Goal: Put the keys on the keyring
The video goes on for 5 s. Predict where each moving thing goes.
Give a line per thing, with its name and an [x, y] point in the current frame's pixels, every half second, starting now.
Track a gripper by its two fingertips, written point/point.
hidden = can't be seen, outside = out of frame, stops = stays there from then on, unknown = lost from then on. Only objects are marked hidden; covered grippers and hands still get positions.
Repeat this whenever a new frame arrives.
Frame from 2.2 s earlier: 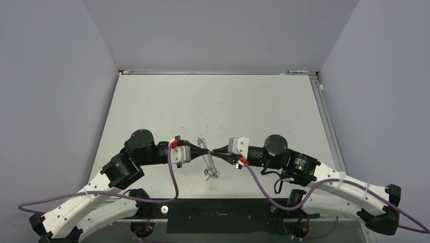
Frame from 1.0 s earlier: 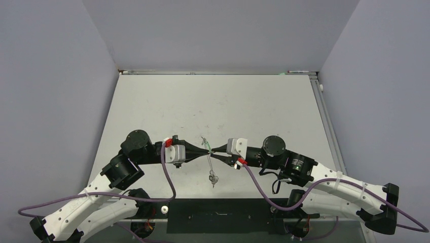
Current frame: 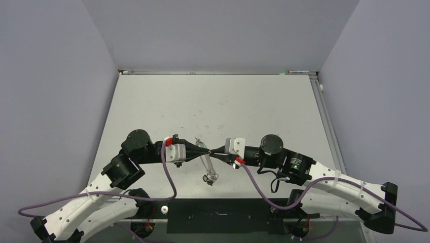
large metal keyring plate: [207, 160] [209, 159] [210, 159] [211, 160] [217, 159] [215, 157] [212, 156] [213, 156] [211, 156] [211, 157] [210, 159]
key with solid black fob: [211, 180] [215, 176] [216, 176] [217, 178] [228, 171] [228, 169] [224, 171] [224, 174] [219, 174] [217, 177] [216, 180]
key with black-framed tag: [206, 179] [212, 175] [212, 175] [213, 176] [224, 169] [223, 167] [218, 169] [218, 172] [213, 172] [212, 176] [211, 178]
robot's left gripper: [209, 150]/[210, 152] [206, 143]/[207, 159] [214, 149]/[214, 161] [211, 150]/[211, 159] [212, 154]/[212, 155] [210, 150]/[211, 151] [210, 149]/[210, 150] [212, 146]/[213, 148] [212, 146]/[212, 147] [210, 144]/[211, 146] [207, 142]/[207, 143]
robot's right gripper: [209, 154]/[210, 151] [212, 154]/[212, 152] [214, 155]/[214, 152] [214, 156]/[215, 153] [214, 157]/[215, 154] [216, 153]/[216, 150] [214, 152]/[215, 149] [215, 150]/[216, 147] stops

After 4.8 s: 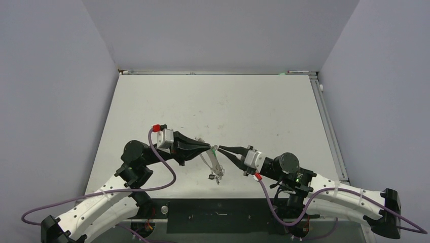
large metal keyring plate: [210, 158] [209, 161] [213, 166] [222, 174] stops
key with green tag: [214, 150] [211, 154] [212, 158] [216, 164] [214, 164] hidden hidden hidden hidden hidden hidden
key with solid black fob: [218, 179] [213, 183] [218, 188] [230, 194] stops
key with black-framed tag: [212, 177] [209, 181] [214, 190] [224, 200] stops
robot's left gripper: [209, 144]/[210, 146] [206, 144]/[207, 145] [208, 150]/[208, 151] [207, 136]/[207, 138] [189, 117]/[199, 125] [185, 115]/[197, 124] [180, 113]/[198, 125] stops
robot's right gripper: [218, 148]/[219, 145] [217, 153]/[219, 147] [217, 162]/[219, 150] [215, 155]/[220, 145] [216, 165]/[222, 160] [212, 169]/[218, 163] [213, 166]/[220, 161] [212, 166]/[221, 158] [213, 164]/[221, 156] [215, 162]/[217, 160] [216, 159]/[217, 158]

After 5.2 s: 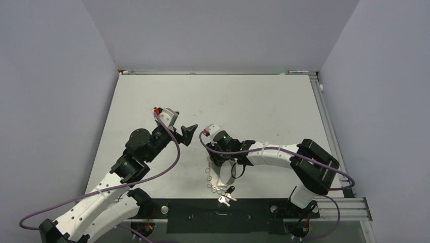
large metal keyring plate: [221, 172] [221, 172] [219, 169] [219, 168] [225, 153] [231, 140] [238, 136] [224, 153] [232, 147] [236, 143] [236, 143]
key with green tag: hidden hidden hidden hidden hidden hidden hidden [234, 139] [236, 134] [237, 130] [235, 130]
key with solid black fob: [230, 193] [230, 193] [228, 191] [228, 190] [225, 175] [224, 160] [226, 151] [212, 172] [220, 166] [226, 162] [226, 162]
key with black-framed tag: [224, 199] [224, 199] [222, 197] [222, 197] [219, 179] [218, 162] [220, 152] [202, 170] [210, 165] [215, 161] [215, 161]
robot's right gripper: [211, 159]/[217, 154] [213, 164]/[221, 157] [212, 159]/[214, 157] [213, 156]/[214, 155] [220, 134]/[222, 134] [241, 121]/[243, 121] [246, 129]/[248, 129] [233, 137]/[235, 136] [239, 132]/[242, 132] [232, 131]/[239, 130] [235, 118]/[247, 114]

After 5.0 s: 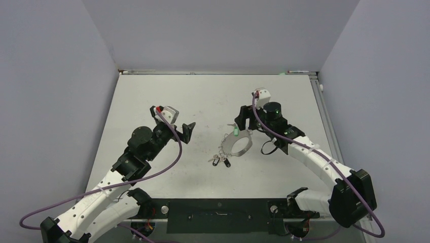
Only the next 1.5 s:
robot's left gripper: [174, 110]/[195, 122] [163, 110]/[185, 117] [137, 126]/[162, 129] [140, 130]/[164, 133]
robot's right gripper: [235, 120]/[250, 116] [251, 121]/[270, 120] [268, 125]/[287, 130] [266, 127]/[285, 132]

